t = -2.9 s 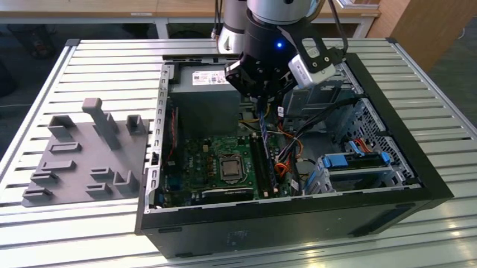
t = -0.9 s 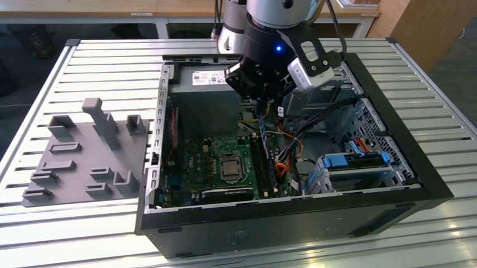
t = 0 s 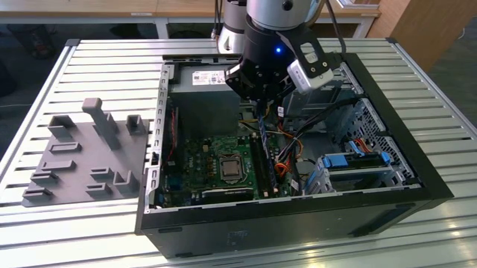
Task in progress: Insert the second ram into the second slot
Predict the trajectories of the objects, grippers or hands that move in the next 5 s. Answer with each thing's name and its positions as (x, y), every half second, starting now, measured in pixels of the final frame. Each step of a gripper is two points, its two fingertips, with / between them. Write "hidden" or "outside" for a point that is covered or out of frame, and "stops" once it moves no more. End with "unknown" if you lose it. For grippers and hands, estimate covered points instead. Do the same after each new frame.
RAM stick: (263, 134) (263, 135) (263, 135) (263, 136) (263, 136) (263, 137) (263, 138) (263, 139) (263, 141) stops
gripper: (262, 112)/(260, 112) (262, 113)/(260, 113) (262, 113)/(260, 113) (261, 113)/(260, 114) (261, 114)/(259, 114) (261, 115)/(259, 115) (261, 116)/(259, 116) (261, 117)/(259, 117) (261, 120)/(259, 120) stops

